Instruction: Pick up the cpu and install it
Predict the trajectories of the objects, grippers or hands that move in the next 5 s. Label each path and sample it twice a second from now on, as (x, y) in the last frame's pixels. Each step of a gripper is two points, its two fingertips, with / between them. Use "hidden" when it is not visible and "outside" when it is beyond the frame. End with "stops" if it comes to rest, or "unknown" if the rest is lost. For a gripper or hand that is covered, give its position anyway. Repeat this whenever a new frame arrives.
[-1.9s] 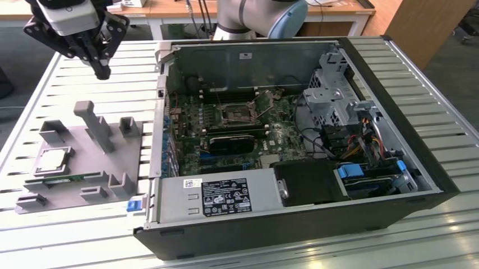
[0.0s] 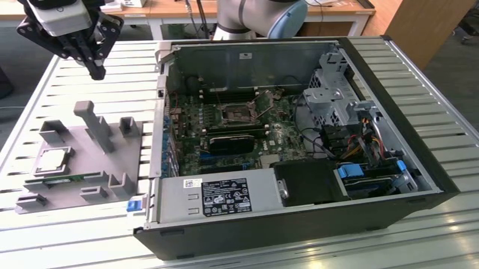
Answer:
gripper: (105, 91)/(105, 91) (104, 91)/(104, 91) (103, 91)/(102, 91) (101, 91)/(101, 91) (100, 92)/(100, 92) (99, 92)/(99, 92) (98, 92)/(98, 92) (95, 92)/(95, 92) (92, 92)/(92, 92) stops

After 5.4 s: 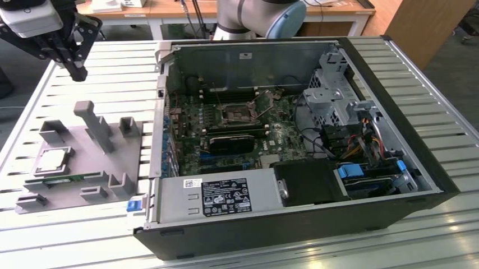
gripper: (88, 93)/(88, 93) (87, 93)/(86, 93) (85, 93)/(85, 93) (84, 93)/(84, 93) (83, 93)/(82, 93) (81, 93)/(81, 93) (80, 94)/(79, 94) (78, 94)/(78, 94) (77, 94)/(77, 94) stops

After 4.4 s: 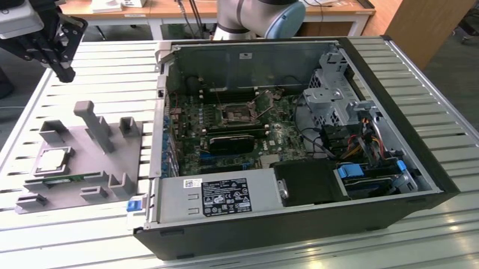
gripper: (76, 94)/(75, 94) (74, 94)/(74, 94) (73, 94)/(72, 94) (71, 94)/(71, 94) (70, 94)/(69, 95) (68, 95)/(68, 95) (67, 95)/(67, 95) (65, 95)/(65, 95) (61, 95)/(61, 95) (59, 96)/(59, 96) (57, 97)/(56, 97)

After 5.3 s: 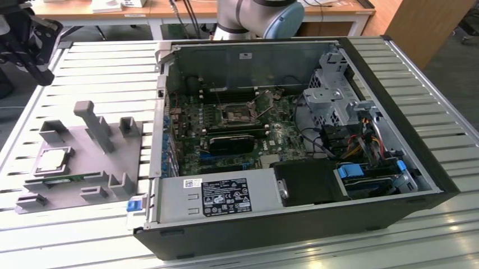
gripper: (56, 97)/(55, 97) (53, 99)/(53, 99) (49, 104)/(49, 104) (41, 108)/(41, 108) (34, 109)/(34, 109) (28, 110)/(27, 110) (22, 111)/(22, 111) (17, 112)/(17, 112) (14, 112)/(14, 112) (11, 112)/(10, 112) (7, 112)/(7, 112)

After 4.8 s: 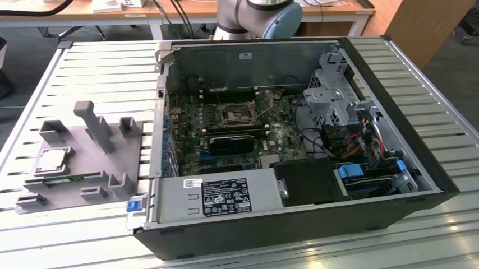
gripper: (9, 112)/(8, 112) (7, 113)/(7, 113) (5, 114)/(5, 114) (7, 116)/(7, 116) (9, 118)/(8, 118) (18, 120)/(4, 120) (26, 121)/outside (31, 121)/outside (34, 122)/outside stops

